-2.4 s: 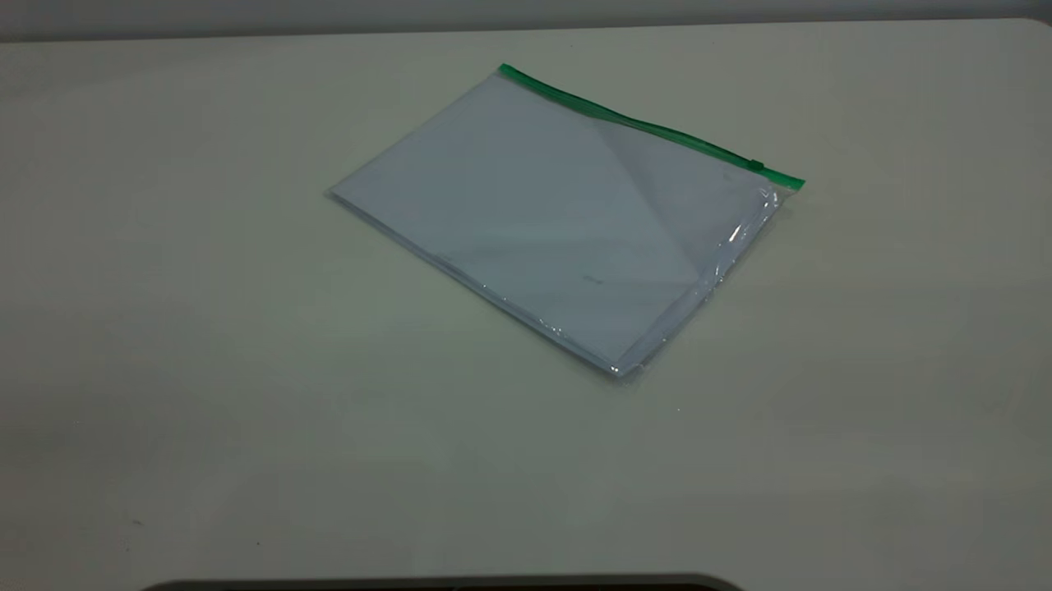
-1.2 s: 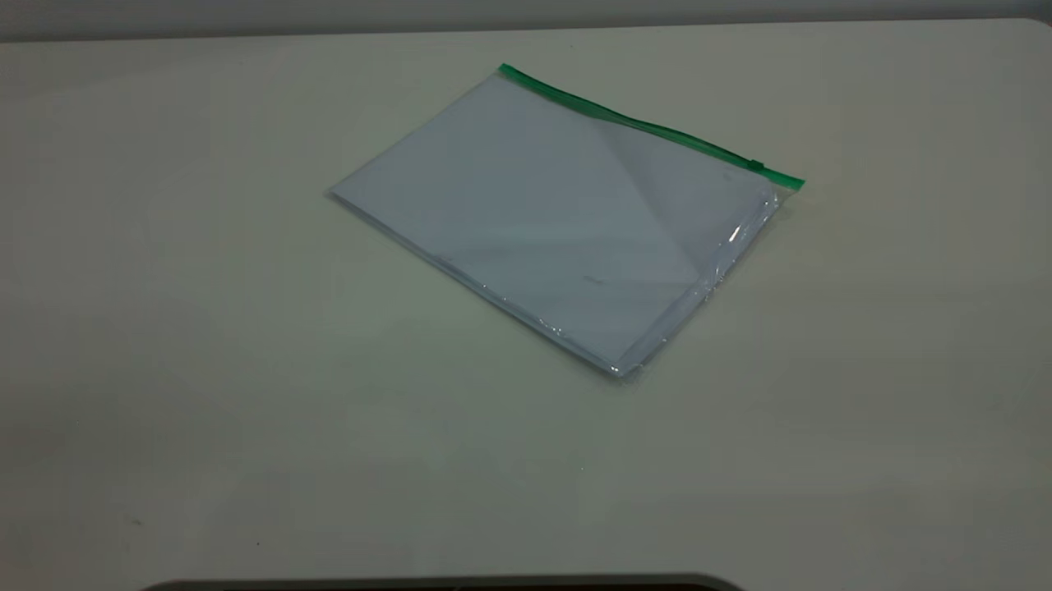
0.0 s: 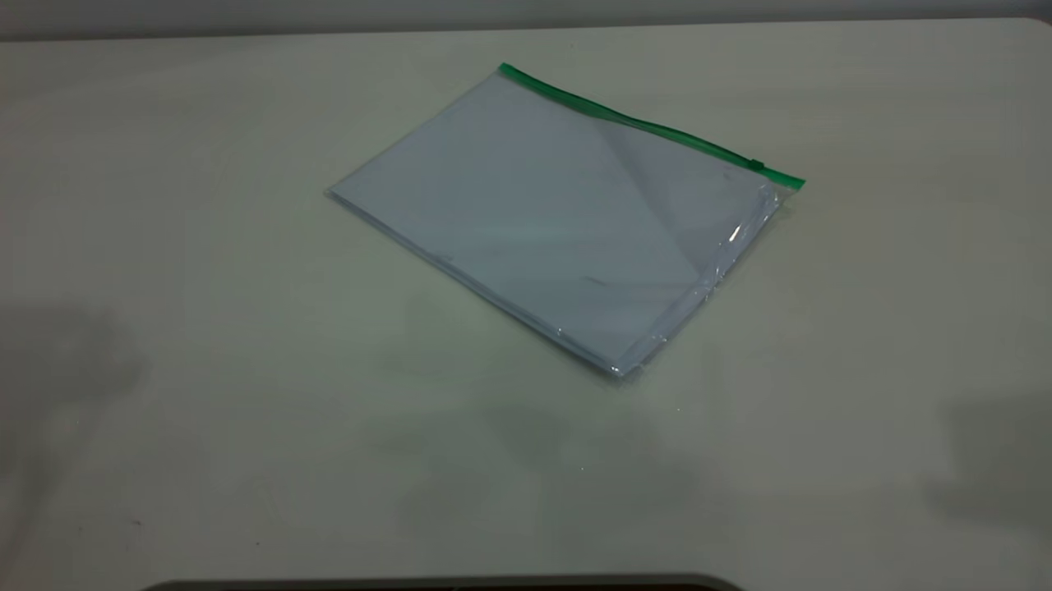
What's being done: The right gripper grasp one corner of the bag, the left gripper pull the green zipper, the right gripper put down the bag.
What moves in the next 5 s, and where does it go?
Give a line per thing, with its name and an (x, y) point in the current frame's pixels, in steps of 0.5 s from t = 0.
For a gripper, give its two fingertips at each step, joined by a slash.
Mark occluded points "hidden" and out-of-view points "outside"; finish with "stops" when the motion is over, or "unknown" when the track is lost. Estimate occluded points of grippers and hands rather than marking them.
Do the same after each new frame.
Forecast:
clear plastic bag with green zip strip: (564, 213) (564, 213) (564, 213) (564, 213) (564, 213) (564, 213) (564, 213) (557, 208) (511, 220) (407, 278) (346, 230)
green zipper slider: (754, 164) (754, 164) (754, 166) (754, 169) (754, 171) (754, 168) (754, 166) hidden (680, 109) (551, 99) (438, 11)
robot's left gripper: outside outside outside outside outside outside outside outside outside outside/(346, 16) (334, 7)/(369, 40)
robot's right gripper: outside (1019, 43)/outside (811, 87)/(867, 100) (777, 141)/(819, 160) (770, 185)/(804, 197) (777, 178)/(809, 193) (777, 181)/(808, 196) (706, 195)/(729, 203) (674, 156)/(675, 156) (558, 180)/(558, 179) (448, 92)/(449, 92)

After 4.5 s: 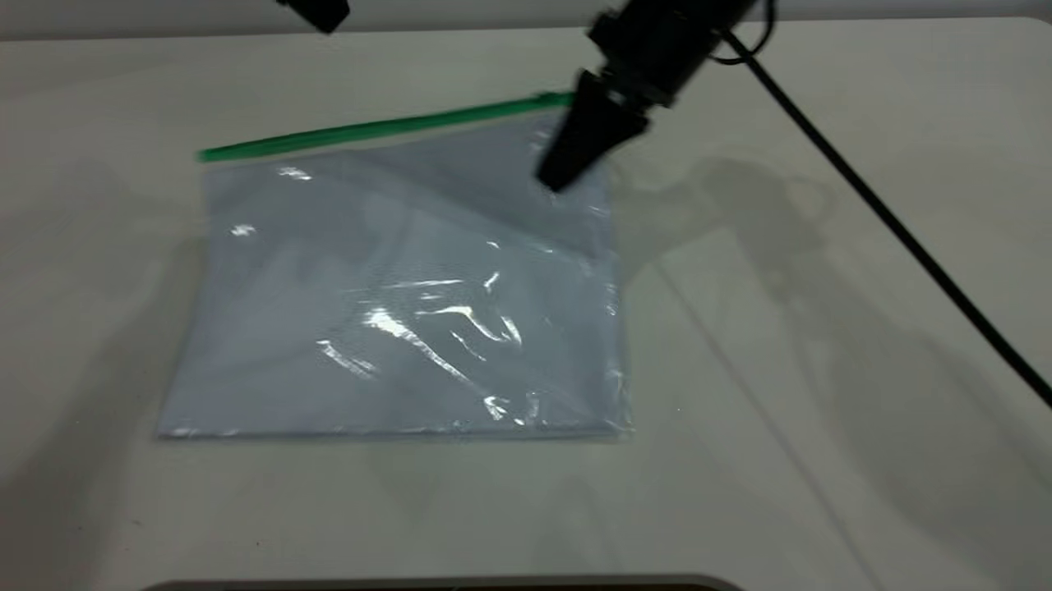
clear plastic bag with green zip strip: (403, 281) (345, 230) (317, 248) (304, 256) (304, 256) (326, 249) (353, 235) (419, 190) (464, 169) (492, 188) (514, 222)
green zipper slider: (546, 99) (437, 11) (410, 22) hidden hidden hidden hidden hidden hidden hidden hidden
robot's left gripper: outside/(346, 19) (337, 6)/(372, 39) (370, 4)/(393, 43) (390, 34)/(406, 64) (400, 48)/(405, 57) (389, 57)/(391, 62) (393, 52)/(395, 56) (394, 43)/(396, 47) (308, 69)/(310, 72) (238, 85)/(241, 88) (234, 85)/(240, 90)
robot's right gripper: (549, 177)/(550, 176) (446, 92)/(447, 92) (394, 124)/(394, 123) (394, 124)/(394, 123) (394, 124)/(395, 124) (420, 110)/(420, 110) (436, 101)/(436, 101) (538, 36)/(538, 36) (619, 10)/(620, 11) (630, 24)/(631, 24) (651, 51)/(655, 52)

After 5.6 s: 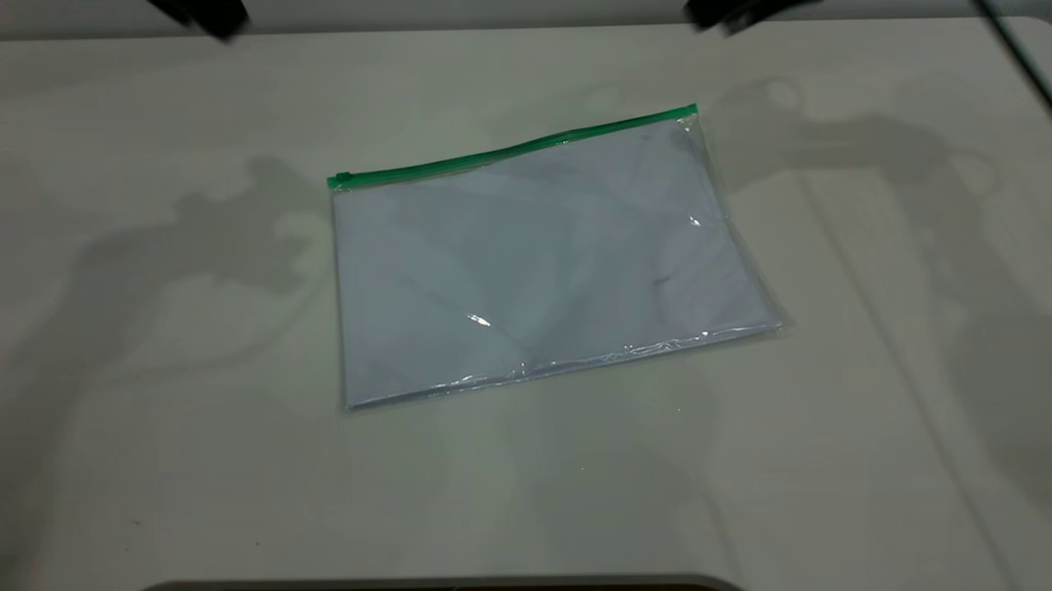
robot's left gripper: (197, 10)/(237, 27) outside outside outside outside outside outside outside outside outside outside
robot's right gripper: (696, 13)/(723, 18) outside outside outside outside outside outside outside stops

